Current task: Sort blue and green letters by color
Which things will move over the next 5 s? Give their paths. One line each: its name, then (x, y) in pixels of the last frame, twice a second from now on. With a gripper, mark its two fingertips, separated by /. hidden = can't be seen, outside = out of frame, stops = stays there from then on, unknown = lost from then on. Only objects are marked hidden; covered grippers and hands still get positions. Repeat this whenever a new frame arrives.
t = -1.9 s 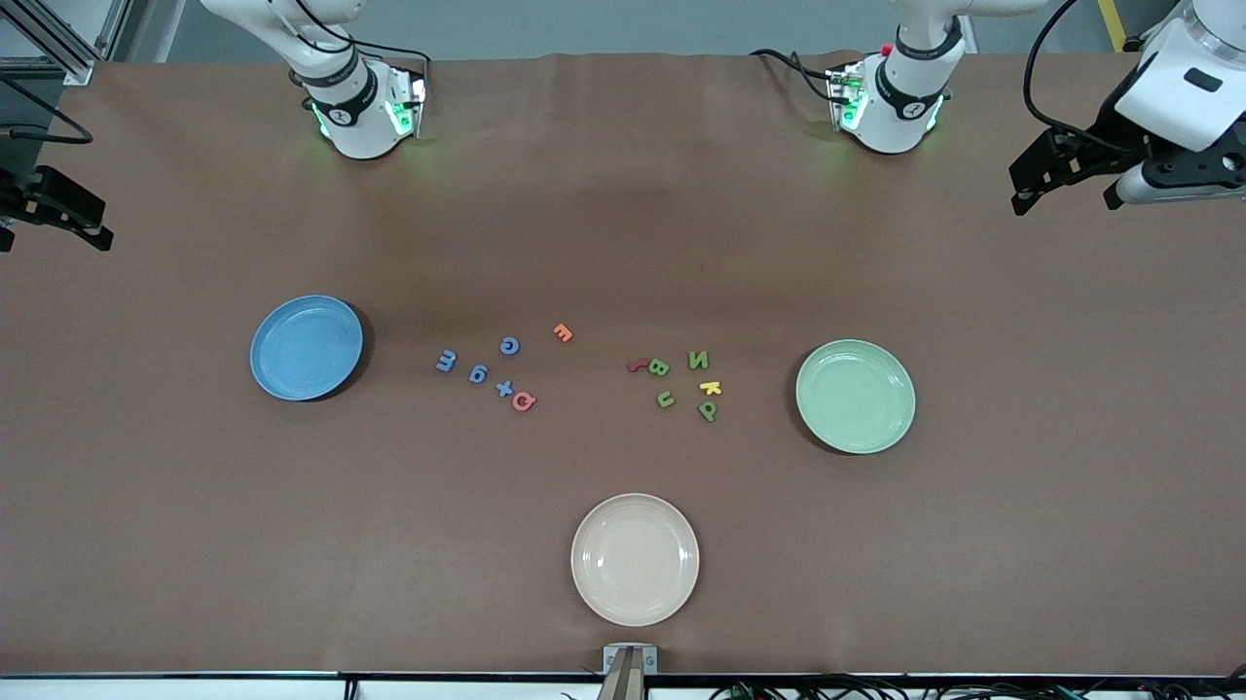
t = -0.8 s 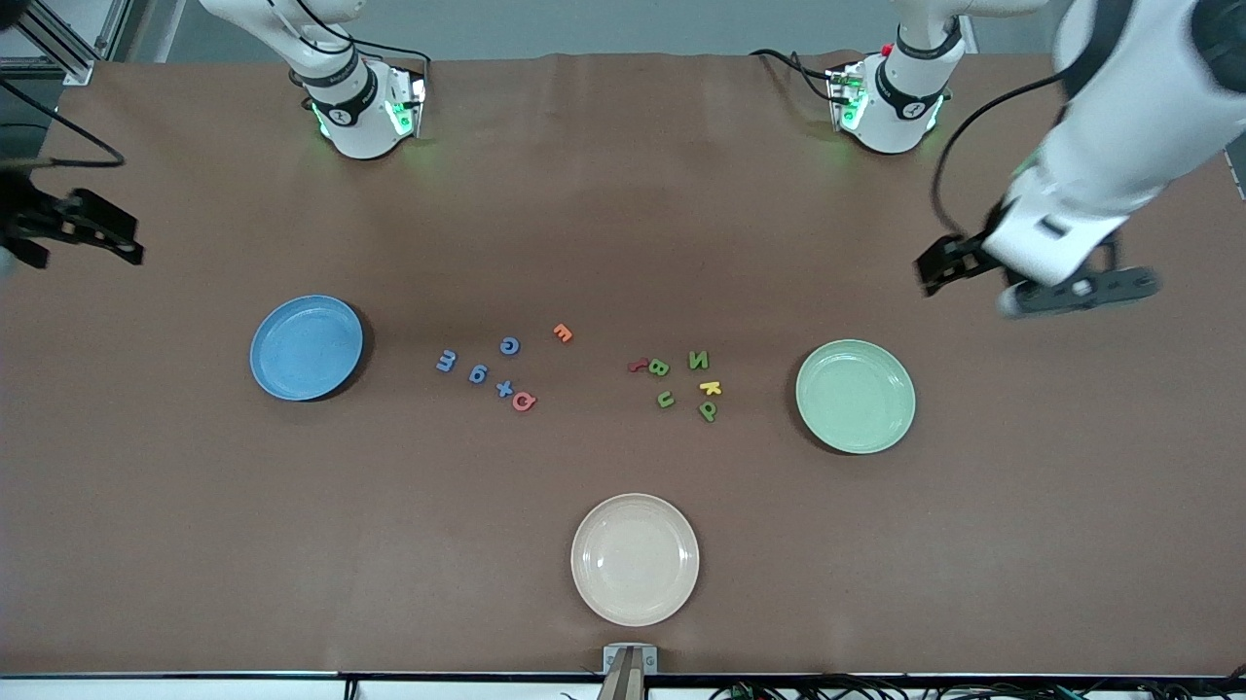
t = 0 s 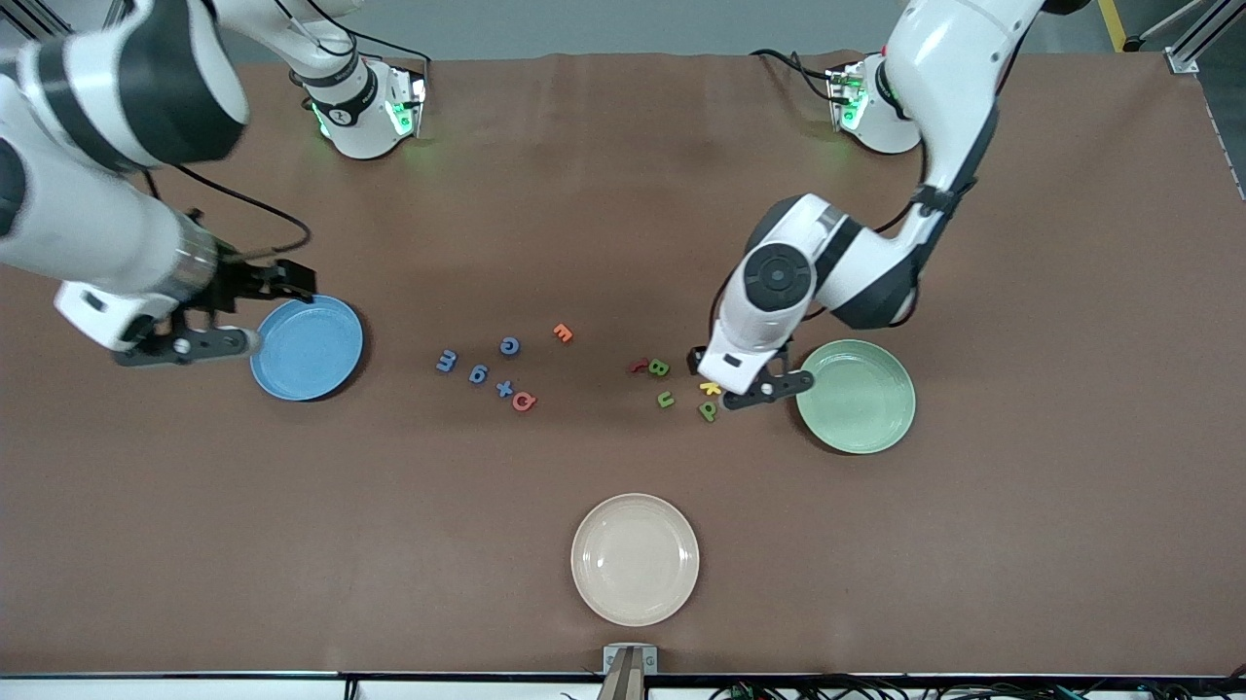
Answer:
blue letter E: (446, 360) (446, 360) (446, 360) (446, 360) (446, 360) (446, 360) (445, 360) (432, 356) (369, 353) (300, 350) (284, 350)
robot's left gripper: (710, 371)/(761, 357) (677, 364)/(719, 355) (682, 366)/(719, 358) (681, 366)/(713, 360) (693, 370)/(710, 367) (786, 388)/(804, 382) (860, 416)/(878, 409) (823, 429)/(870, 410) (712, 422)/(750, 394) (699, 428)/(723, 407) (693, 421)/(712, 406)
robot's right gripper: (235, 304)/(306, 295) (336, 333)/(397, 336) (395, 353)/(446, 361) (407, 365)/(452, 375) (417, 361)/(451, 371) (427, 362)/(454, 370) (438, 364)/(452, 368) (438, 363)/(451, 367) (354, 361)/(368, 363) (298, 362)/(313, 361) (285, 359)/(299, 358)

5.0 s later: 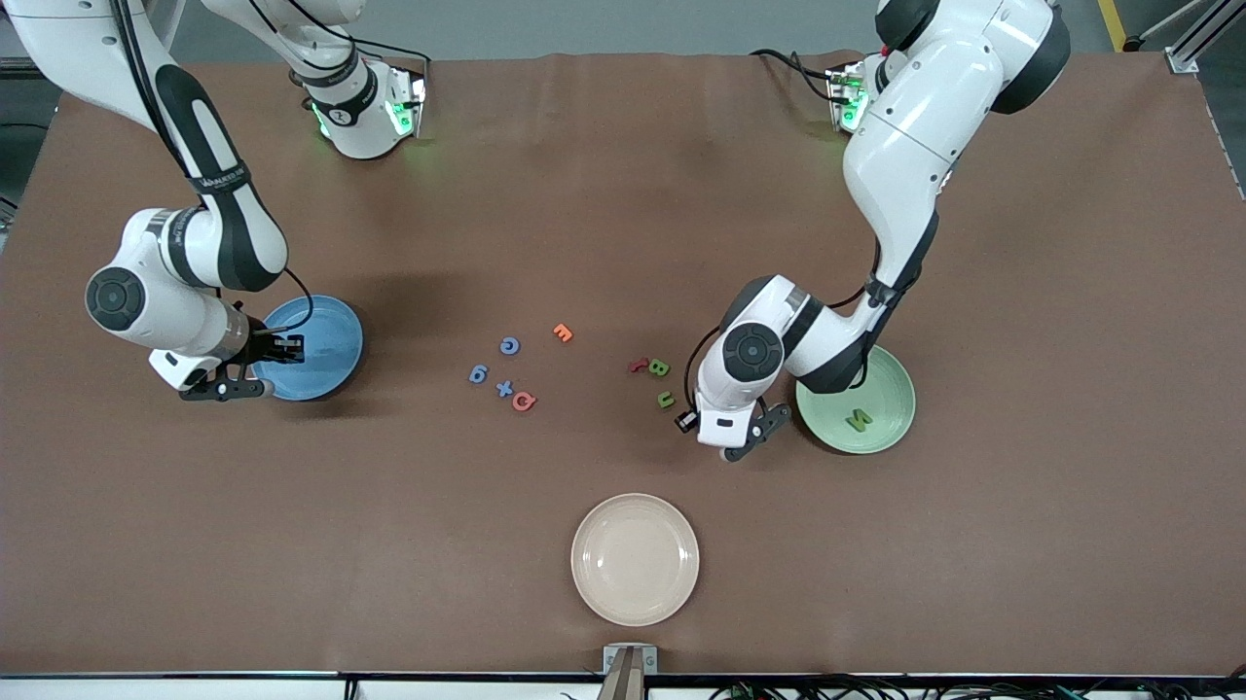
blue lowercase letter g: (477, 373) (477, 373) (477, 373) (477, 373) (477, 373) (477, 373) (477, 373) (477, 373) (463, 371) (407, 364) (345, 352)
robot's left gripper: (693, 421)/(712, 405) (723, 425)/(735, 415) (817, 435)/(829, 424) (842, 426)/(856, 414) (798, 432)/(837, 399) (655, 397)/(693, 369) (655, 395)/(687, 375) (652, 397)/(680, 379) (649, 400)/(676, 384) (657, 406)/(679, 393) (664, 410)/(684, 398)
robot's right gripper: (285, 359)/(300, 358) (262, 356)/(277, 355) (260, 359)/(307, 354) (329, 362)/(378, 363) (400, 358)/(448, 366) (444, 366)/(485, 376) (462, 369)/(493, 378) (472, 372)/(489, 377) (473, 374)/(486, 377) (426, 371)/(440, 374) (340, 352)/(354, 352)

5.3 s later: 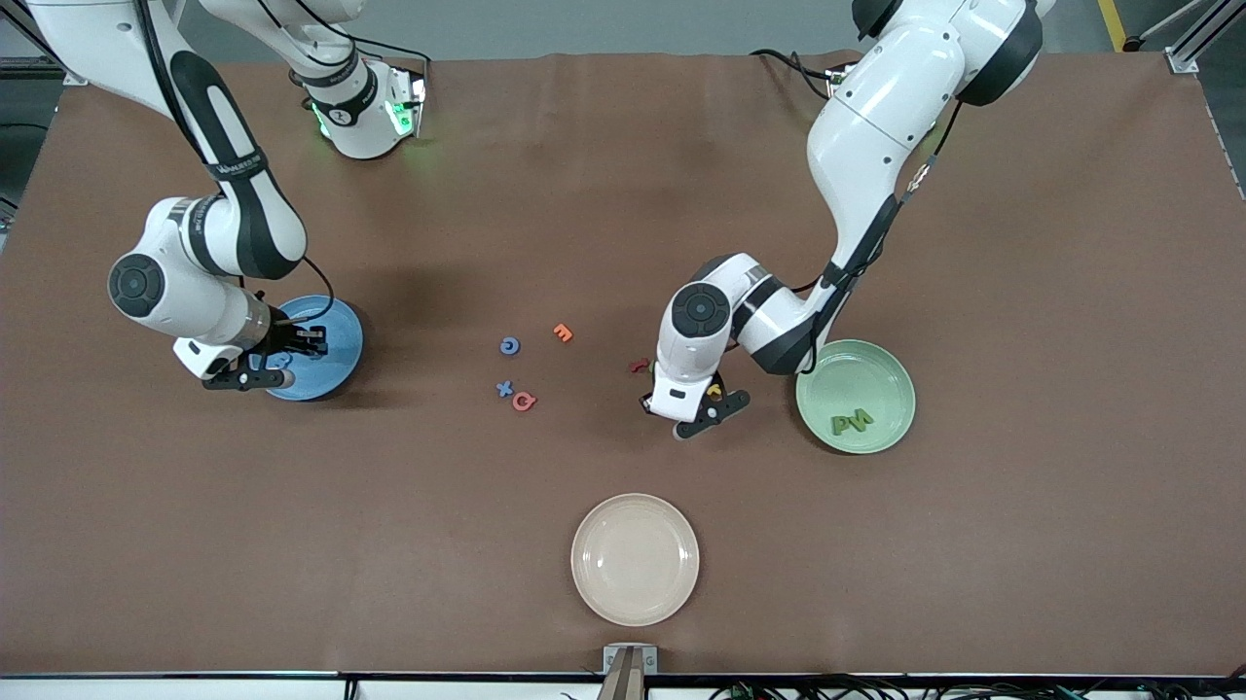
blue lowercase letter g: (306, 342) (293, 338) (281, 334) (286, 339) stops
robot's left gripper: (667, 410)/(681, 402) (670, 413)/(683, 406) (684, 416)/(697, 409) (735, 431)/(748, 423) (850, 432)/(864, 424) (838, 427)/(872, 407) (736, 400)/(779, 368) (660, 378)/(688, 342) (646, 376)/(665, 342) (653, 381)/(668, 350) (653, 384)/(664, 363)
robot's right gripper: (309, 351)/(322, 350) (279, 346)/(293, 345) (275, 341)/(288, 339) (273, 339)/(296, 336) (291, 337)/(330, 336) (365, 345)/(415, 352) (423, 356)/(472, 365) (446, 384)/(496, 372) (470, 396)/(515, 380) (482, 394)/(517, 381) (489, 393)/(514, 383)

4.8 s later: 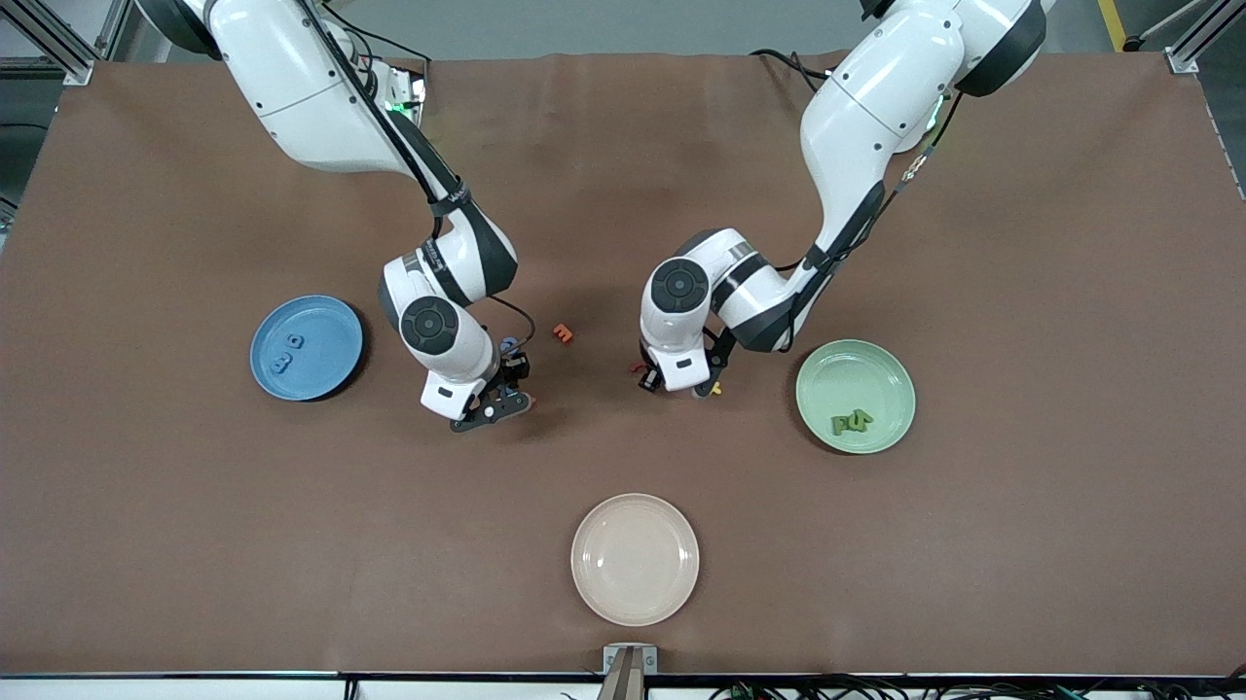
blue letter x: (504, 389) (504, 389) hidden hidden hidden (321, 338) (325, 340) (325, 340) hidden hidden (325, 340)
robot's left gripper: (654, 383)/(668, 355) (662, 388)/(668, 376) (739, 409)/(748, 396) (859, 401)/(872, 391) (888, 394)/(900, 385) (867, 412)/(879, 403) (862, 427)/(891, 404) (905, 443)/(954, 407) (967, 412)/(1034, 382) (1040, 330)/(1127, 312) (1082, 266)/(1169, 256)
robot's right gripper: (487, 393)/(515, 382) (493, 392)/(511, 386) (482, 395)/(496, 390) (385, 387)/(400, 381) (312, 364)/(325, 358) (310, 343)/(323, 337) (305, 342)/(329, 330) (303, 347)/(346, 335) (361, 341)/(411, 339) (451, 331)/(497, 341) (483, 334)/(522, 343)

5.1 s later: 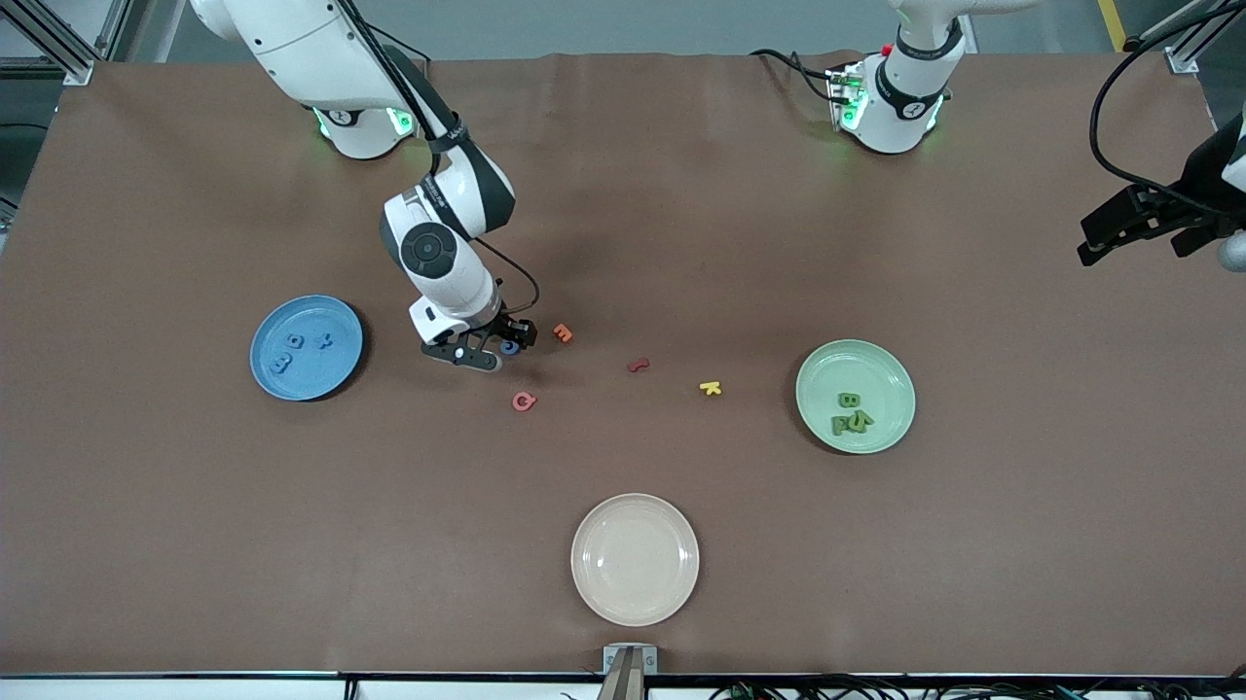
blue round letter G: (510, 346) (510, 346) (510, 347) (501, 356) (423, 373) (343, 379) (318, 372) (326, 368) stops
robot's left gripper: (1083, 261)/(1170, 252) (1071, 258)/(1157, 251) (1062, 257)/(1148, 251) (1060, 258)/(1147, 252) (1061, 259)/(1147, 253) (1061, 259)/(1148, 253) (1061, 259)/(1147, 253) (1057, 262)/(1143, 256) stops
robot's right gripper: (486, 336)/(524, 344) (497, 342)/(523, 348) (502, 344)/(521, 348) (495, 354)/(512, 358) (427, 374)/(445, 376) (329, 383)/(347, 380) (312, 374)/(329, 369) (307, 373)/(336, 364) (272, 364)/(321, 351) (182, 301)/(242, 295) (100, 262)/(174, 258)

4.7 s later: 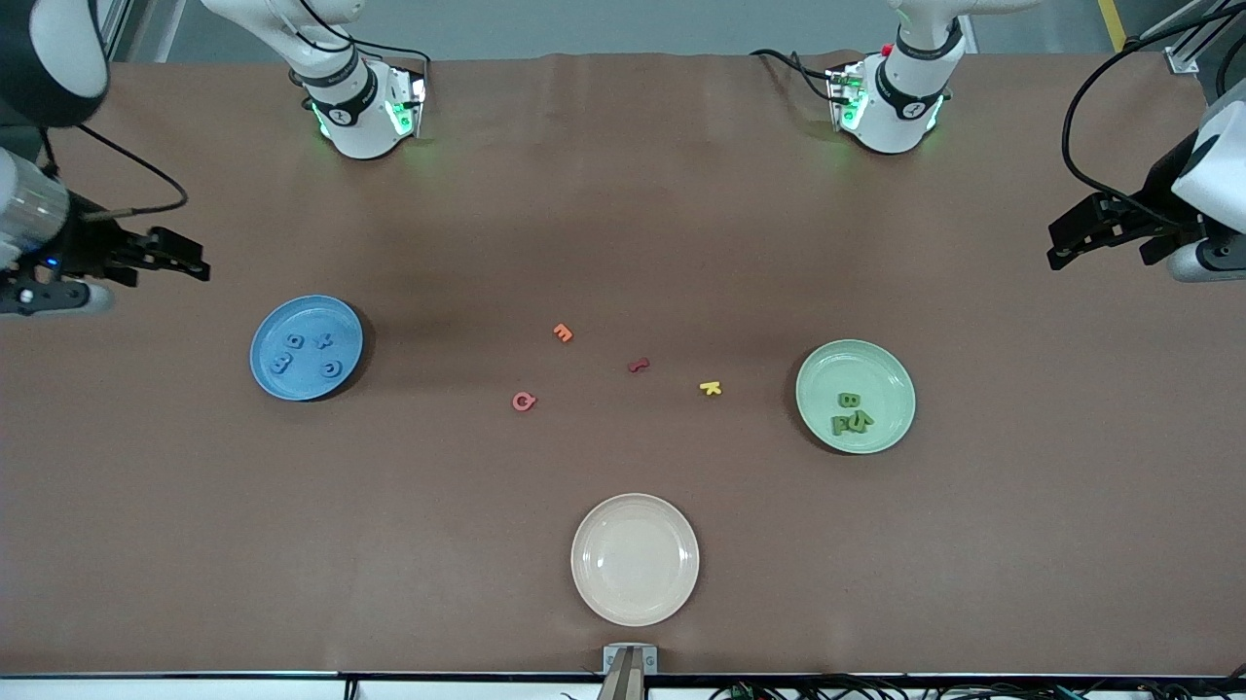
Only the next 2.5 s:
robot's left gripper: (1053, 265)/(1138, 260) (1053, 265)/(1138, 260) (1053, 265)/(1138, 260) (1053, 264)/(1138, 259) (1050, 257)/(1135, 252) (1055, 237)/(1142, 231)
robot's right gripper: (139, 280)/(205, 274) (81, 247)/(159, 246) (84, 250)/(164, 248) (65, 247)/(148, 247) stops

